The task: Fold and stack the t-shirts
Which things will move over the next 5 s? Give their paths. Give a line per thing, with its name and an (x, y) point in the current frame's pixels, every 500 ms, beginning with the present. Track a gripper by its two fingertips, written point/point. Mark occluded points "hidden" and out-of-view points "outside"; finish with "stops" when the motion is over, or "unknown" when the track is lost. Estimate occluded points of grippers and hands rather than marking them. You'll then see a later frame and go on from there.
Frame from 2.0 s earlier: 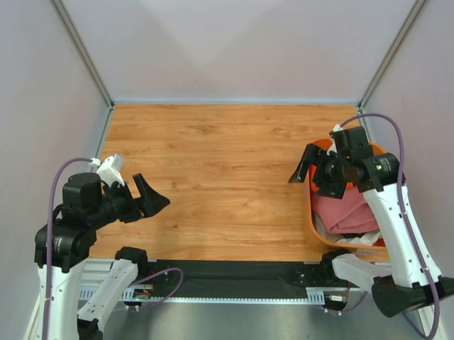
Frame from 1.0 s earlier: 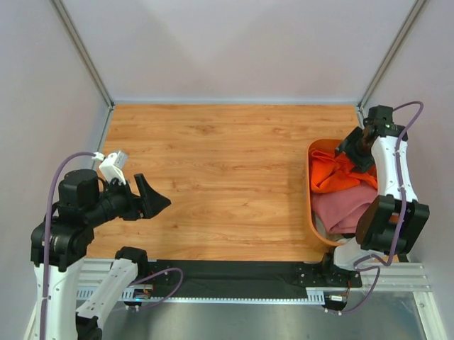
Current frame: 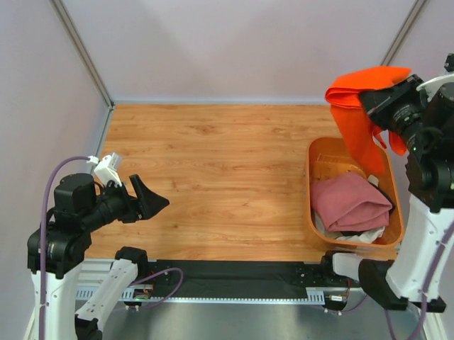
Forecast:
orange t-shirt: (365, 113) (268, 197) (248, 215) (248, 215) (248, 215) (229, 192) (191, 149) (181, 193) (185, 202) (192, 206) (192, 206)
robot's left gripper: (151, 202)/(168, 199) (154, 207)/(172, 200) (176, 202)/(195, 196) (182, 204)/(197, 201) (191, 208)/(191, 208) (177, 163)/(177, 163) (141, 121)/(141, 121) (166, 205)/(166, 205) (186, 216)/(203, 214) (151, 193)/(165, 186) (154, 191)/(167, 180)
robot's right gripper: (361, 93)/(361, 93) (250, 205)/(273, 209) (253, 199)/(269, 196) (245, 209)/(262, 202) (247, 207)/(251, 206) (246, 166)/(246, 166) (262, 101)/(262, 101) (247, 192)/(254, 191) (217, 193)/(237, 189) (209, 223)/(222, 216) (209, 237)/(223, 223)

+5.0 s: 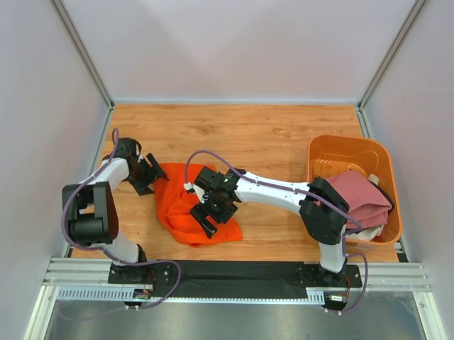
orange t-shirt: (192, 206) (191, 206) (182, 198) (183, 171) (227, 173) (226, 181) (223, 190) (220, 199) stops
robot's left gripper: (154, 191)/(167, 180) (159, 183)/(159, 183) (104, 143)/(104, 143) (117, 110)/(130, 105) (130, 149)/(151, 143) (183, 186)/(191, 183) (160, 208)/(164, 205) (147, 186)/(157, 179) (171, 186)/(177, 181) (175, 196)/(180, 192) (178, 195)/(178, 195)
robot's right gripper: (209, 237)/(223, 223) (221, 231)/(221, 231) (229, 213)/(229, 213) (261, 150)/(261, 150) (268, 162)/(287, 162) (258, 185)/(264, 185) (239, 208)/(248, 207) (250, 171)/(268, 173) (256, 168)/(274, 171) (261, 170)/(279, 173) (262, 172)/(279, 176)

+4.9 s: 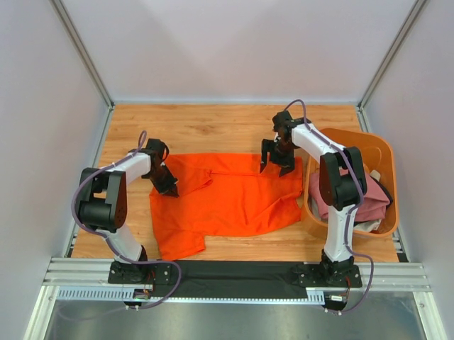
orange t-shirt: (220, 199) (219, 198) (218, 194) (218, 194) (218, 194) (217, 193) (219, 190) (219, 190) (213, 180) stops
robot's left gripper: (178, 195)/(178, 195) (178, 146)/(178, 146) (161, 124)/(174, 117) (188, 185)/(195, 181) (186, 189)/(192, 184) (182, 190)/(189, 186) (177, 170)/(186, 165) (186, 139)/(194, 135) (173, 127)/(183, 120) (160, 142)/(171, 137) (166, 196)/(178, 192)
robot's right gripper: (262, 172)/(279, 176) (260, 168)/(277, 172) (259, 166)/(276, 171) (267, 169)/(280, 171) (265, 172)/(275, 173) (273, 152)/(273, 152) (271, 127)/(289, 128) (270, 146)/(283, 147) (262, 157)/(279, 159) (251, 179)/(271, 180) (249, 189)/(269, 189)

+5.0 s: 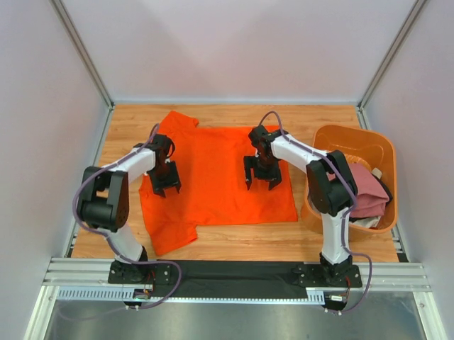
orange plastic laundry basket: (350, 181) (350, 181) (350, 181) (378, 186) stops
robot's left gripper: (166, 196)/(178, 192) (157, 173)/(172, 169) (140, 215)/(153, 206) (145, 230)/(154, 219) (147, 230)/(153, 221) (146, 229)/(151, 221) (150, 225)/(150, 225) (148, 224)/(148, 224) (149, 224)/(149, 224) (149, 225)/(149, 225) (146, 230)/(146, 230)
robot's right gripper: (249, 189)/(269, 189) (249, 182)/(269, 181) (273, 198)/(294, 197) (283, 199)/(303, 201) (282, 212)/(295, 213) (286, 211)/(299, 213) (285, 211)/(300, 214) (287, 210)/(299, 213) (287, 215)/(298, 218) (292, 215)/(292, 215) (295, 218)/(295, 218)

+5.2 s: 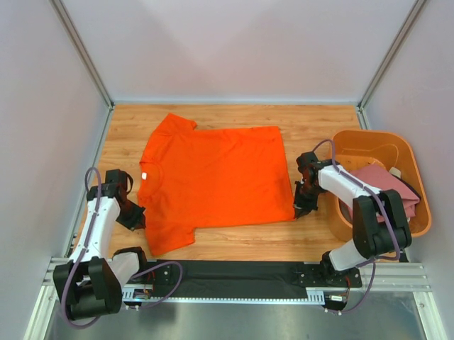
orange t-shirt: (211, 181) (212, 170) (213, 161) (214, 159) (214, 158) (214, 157) (214, 157) (214, 157) (214, 157) (215, 155) (215, 154)
robot's left gripper: (143, 227)/(143, 227) (143, 193)/(143, 193) (147, 175)/(147, 175) (149, 172)/(149, 172) (149, 171)/(149, 171) (149, 170)/(149, 170) (140, 166)/(153, 156) (195, 177)/(195, 177) (206, 169)/(206, 169) (210, 166)/(210, 166) (219, 173)/(219, 173)
robot's right gripper: (296, 217)/(296, 217) (290, 185)/(290, 185) (289, 175)/(289, 175) (290, 173)/(290, 173) (289, 171)/(289, 171) (289, 167)/(289, 167) (283, 153)/(297, 157) (263, 171)/(271, 172) (260, 176)/(269, 177) (260, 163)/(271, 164) (267, 163)/(283, 164)

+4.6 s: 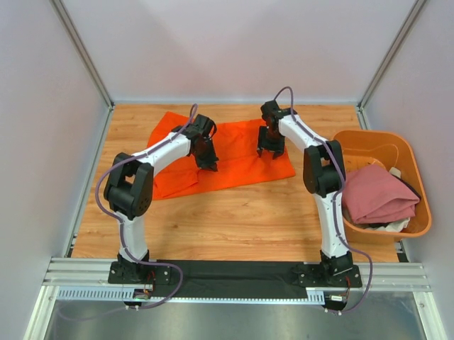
orange t-shirt: (215, 154) (216, 154) (223, 157) (223, 158) (223, 159) (223, 159) (223, 159) (223, 160) (223, 160) (222, 166) (221, 171)
robot's left gripper: (216, 170)/(216, 170) (218, 172)/(218, 172) (170, 179)/(170, 179) (156, 191)/(157, 190) (161, 188)/(164, 186) (161, 180)/(165, 177) (162, 182)/(165, 180) (157, 176)/(163, 172) (174, 183)/(175, 182) (164, 198)/(168, 195) (161, 133)/(166, 130)
robot's right gripper: (262, 156)/(274, 158) (274, 166)/(282, 167) (287, 176)/(289, 176) (273, 178)/(289, 180) (208, 174)/(219, 175) (205, 174)/(218, 177) (202, 182)/(211, 185) (207, 177)/(220, 180) (250, 164)/(260, 167) (259, 188)/(270, 190) (270, 126)/(287, 132)

